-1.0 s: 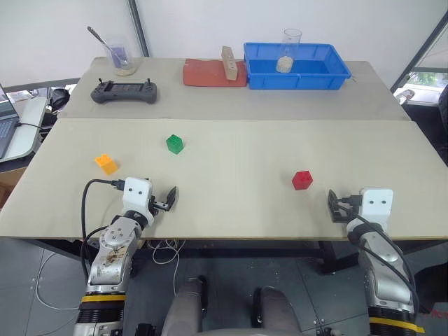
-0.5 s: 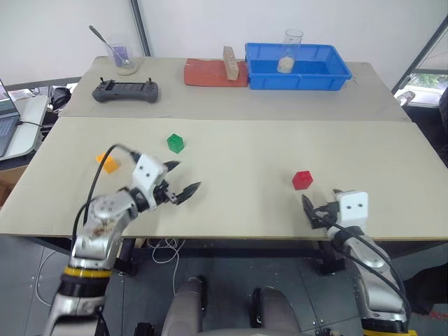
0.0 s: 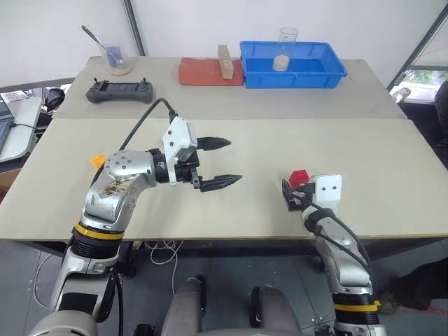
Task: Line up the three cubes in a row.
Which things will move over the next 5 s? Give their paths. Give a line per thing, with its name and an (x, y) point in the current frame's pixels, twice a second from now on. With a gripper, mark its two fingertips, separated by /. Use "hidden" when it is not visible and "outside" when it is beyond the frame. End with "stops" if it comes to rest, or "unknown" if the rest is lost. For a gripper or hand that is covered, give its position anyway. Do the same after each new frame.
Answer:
red cube: (299, 179) (298, 177) (253, 200) (267, 200) (270, 200) (274, 200) stops
green cube: hidden hidden (169, 144) (170, 144) (171, 144) (178, 141) (174, 141) (196, 160) (222, 185) (244, 199) (247, 198)
left gripper: (232, 143)/(243, 176) (227, 150)/(238, 183) (205, 178)/(215, 212) (203, 188)/(213, 224) (196, 183)/(211, 211) (154, 151)/(184, 155) (164, 139)/(186, 146) (188, 158)/(197, 166) (216, 179)/(219, 191) (238, 191)/(238, 205) (242, 190)/(242, 207)
right gripper: (312, 178)/(283, 178) (307, 177)/(290, 179) (256, 193)/(253, 207) (271, 192)/(269, 211) (281, 186)/(282, 213) (252, 153)/(237, 182) (257, 146)/(238, 172) (268, 160)/(252, 188) (282, 178)/(269, 208) (290, 188)/(279, 220) (289, 184)/(278, 216)

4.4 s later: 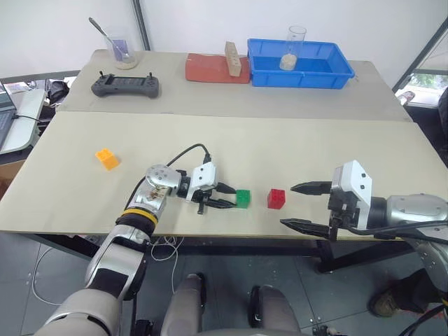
green cube: (243, 199) (246, 198) (250, 197) stops
orange cube: (107, 159) (107, 159) (107, 159) (107, 159) (104, 160) (103, 160) (104, 159) (101, 157) (151, 148) (210, 188) (225, 194)
left gripper: (237, 192)/(237, 205) (241, 190)/(241, 207) (245, 188)/(245, 208) (230, 182)/(233, 207) (135, 166)/(163, 174) (95, 162)/(131, 160) (91, 160)/(121, 157) (93, 159)/(111, 156) (145, 150)/(157, 152) (207, 184)/(212, 196) (223, 188)/(225, 202)
right gripper: (290, 188)/(279, 220) (289, 185)/(278, 217) (289, 181)/(278, 214) (281, 171)/(270, 204) (250, 133)/(237, 169) (237, 121)/(223, 159) (242, 117)/(226, 154) (245, 116)/(228, 152) (256, 126)/(240, 162) (268, 149)/(255, 184) (273, 154)/(260, 189)

